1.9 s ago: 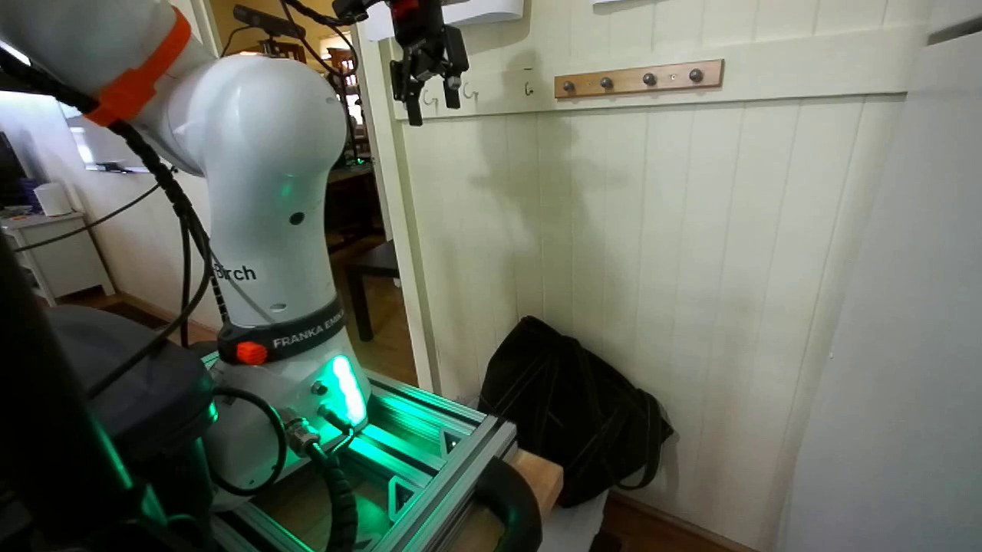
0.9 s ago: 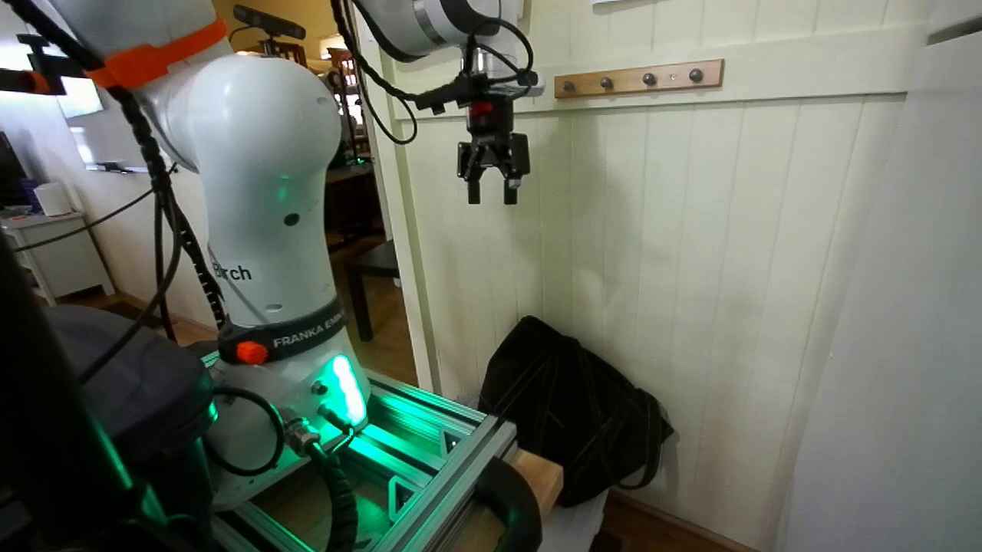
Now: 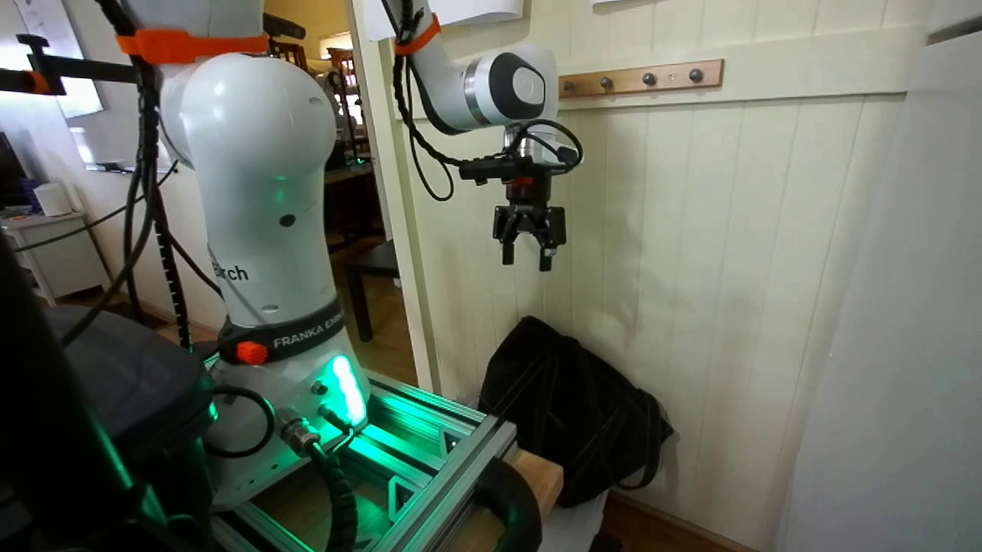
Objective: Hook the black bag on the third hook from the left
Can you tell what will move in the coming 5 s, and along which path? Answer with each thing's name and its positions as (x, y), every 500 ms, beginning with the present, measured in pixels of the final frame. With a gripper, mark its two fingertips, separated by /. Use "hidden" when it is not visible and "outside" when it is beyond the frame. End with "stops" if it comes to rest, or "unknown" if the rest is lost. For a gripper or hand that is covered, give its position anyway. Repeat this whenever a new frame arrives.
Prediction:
gripper: (545, 271)/(510, 265) (548, 292)/(513, 283) (553, 330)/(516, 315) (571, 341)/(535, 327) (571, 340)/(535, 326) (578, 339)/(542, 325) (597, 346)/(563, 335) (607, 355)/(571, 347) (607, 368)/(572, 361) (604, 371)/(570, 364) (610, 378)/(575, 373)

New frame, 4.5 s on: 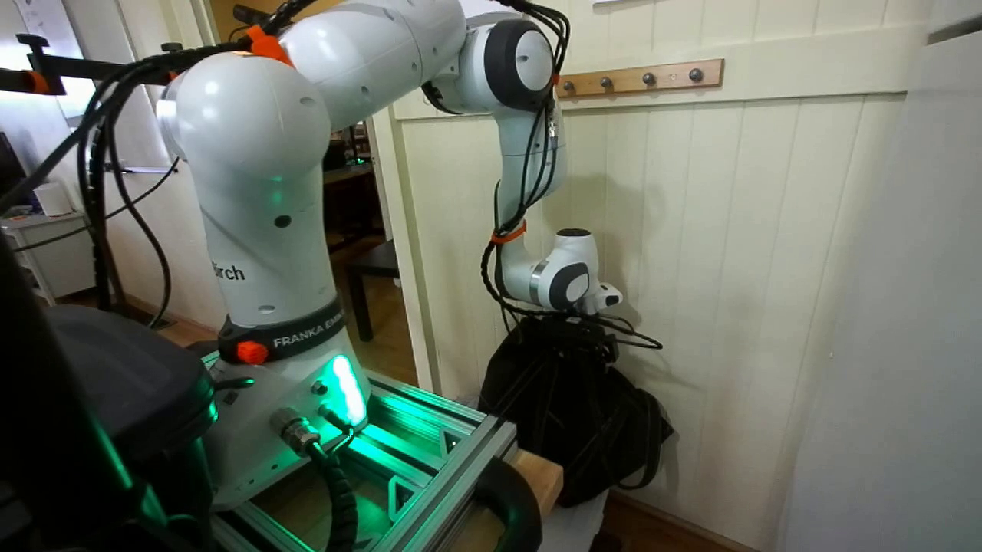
gripper: (604, 372)/(569, 365) (610, 378)/(575, 373) (608, 384)/(577, 381) (598, 392)/(588, 391) (590, 397)/(588, 397) (589, 393)/(587, 393) (584, 371)/(581, 371) (590, 344)/(587, 344) (598, 314)/(595, 315) (599, 296)/(597, 297) (586, 294)/(584, 295)

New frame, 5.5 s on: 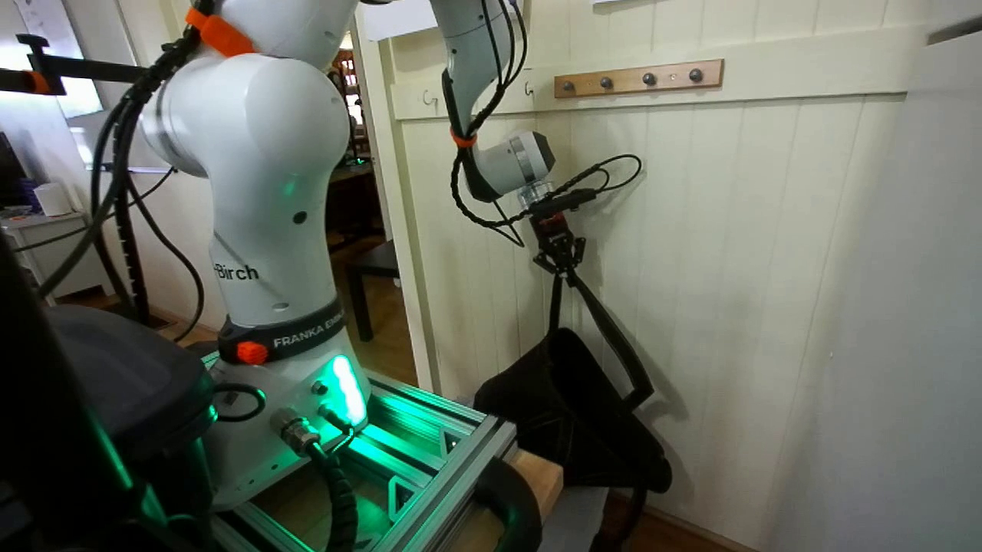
black bag: (571, 414) (570, 400) (565, 389) (551, 390) (552, 391) (555, 388) (550, 387) (542, 385) (522, 373) (527, 353) (523, 340)
gripper: (576, 285)/(574, 286) (571, 272)/(569, 273) (566, 262)/(564, 264) (566, 249)/(564, 251) (567, 247)/(565, 249) (569, 247)/(567, 248) (559, 245)/(557, 246) (545, 239)/(545, 240) (543, 215)/(543, 216) (538, 194)/(538, 194) (539, 179)/(539, 178)

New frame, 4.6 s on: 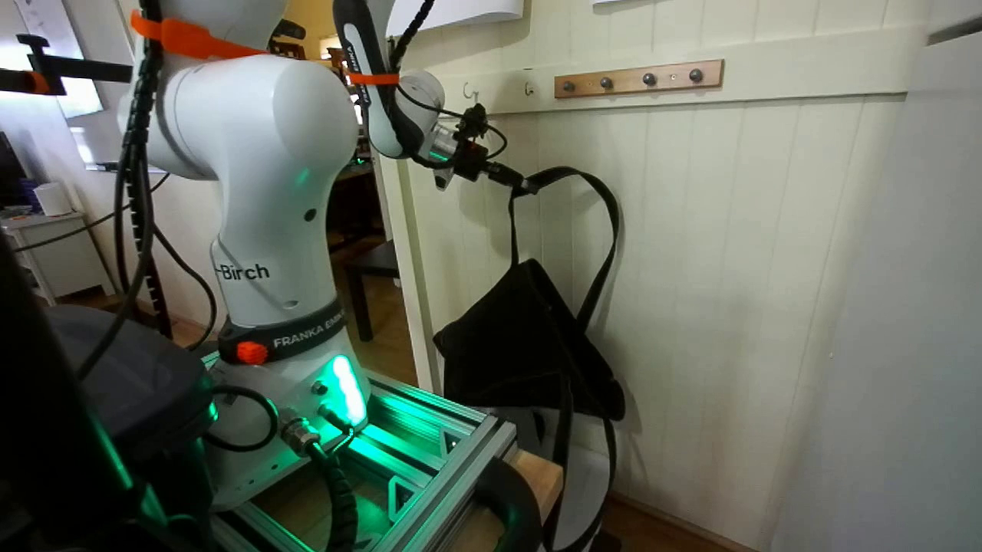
black bag: (528, 350) (522, 338) (522, 339) (525, 339) (513, 328) (496, 312) (503, 320) (503, 313) (499, 297) (502, 285) (496, 268)
gripper: (537, 190)/(538, 190) (540, 177)/(540, 177) (541, 177)/(541, 177) (540, 179)/(540, 180) (521, 169)/(521, 169) (510, 150)/(510, 150) (511, 157)/(511, 157) (511, 145)/(511, 145) (511, 124)/(510, 124) (511, 103)/(510, 102) (510, 85)/(509, 84)

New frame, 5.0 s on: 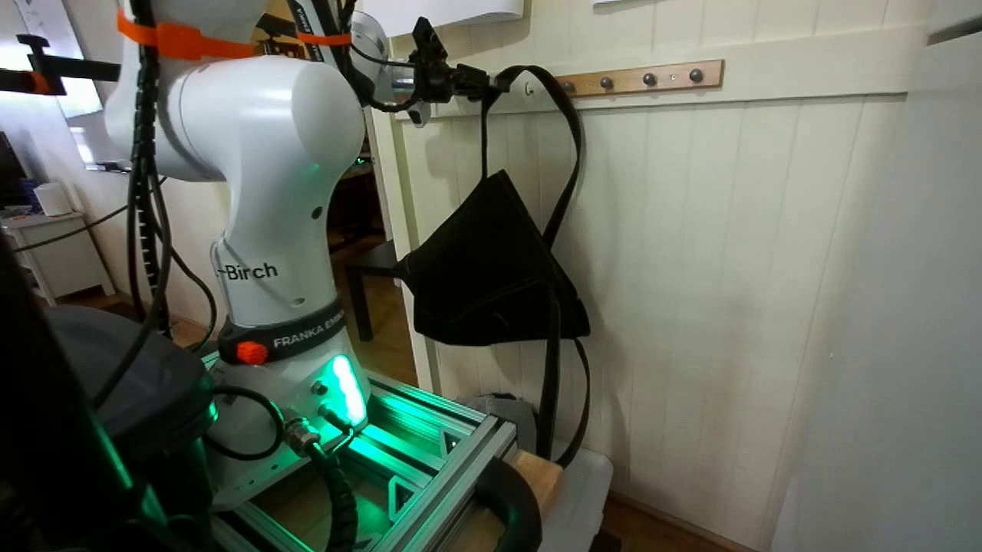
gripper: (510, 85)/(509, 84) (510, 82)/(510, 80) (514, 84)/(514, 82) (514, 96)/(515, 95) (513, 101)/(514, 100) (513, 97)/(514, 96) (514, 96)/(515, 95) (514, 97)/(516, 96) (514, 98)/(516, 97) (514, 99)/(515, 98) (512, 106)/(514, 105)

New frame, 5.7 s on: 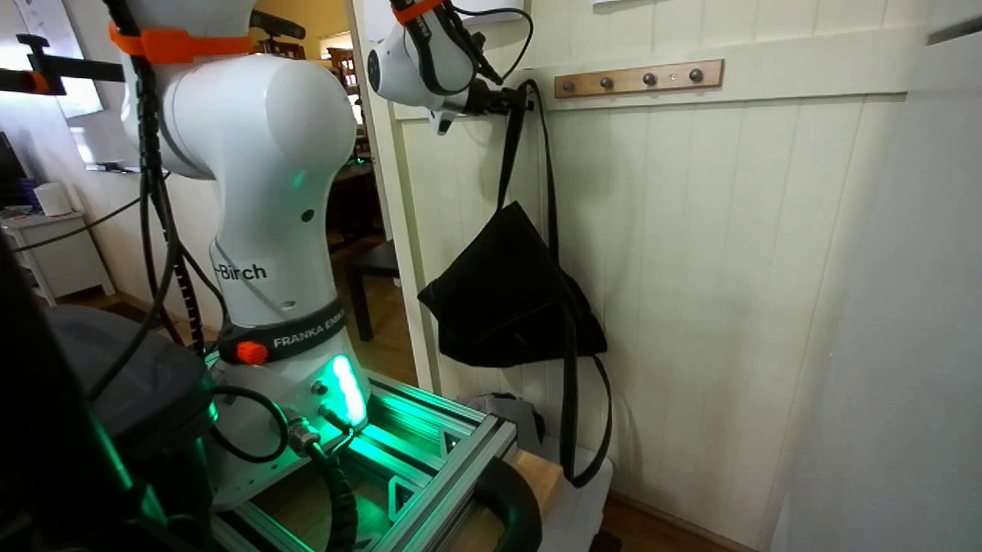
gripper: (508, 111)/(530, 106) (503, 118)/(527, 112) (500, 133)/(523, 126) (490, 145)/(514, 137) (479, 163)/(504, 157) (472, 168)/(495, 165) (471, 160)/(488, 164) (475, 162)/(482, 175) (485, 166)/(480, 186) (497, 158)/(484, 187) (506, 155)/(488, 190)

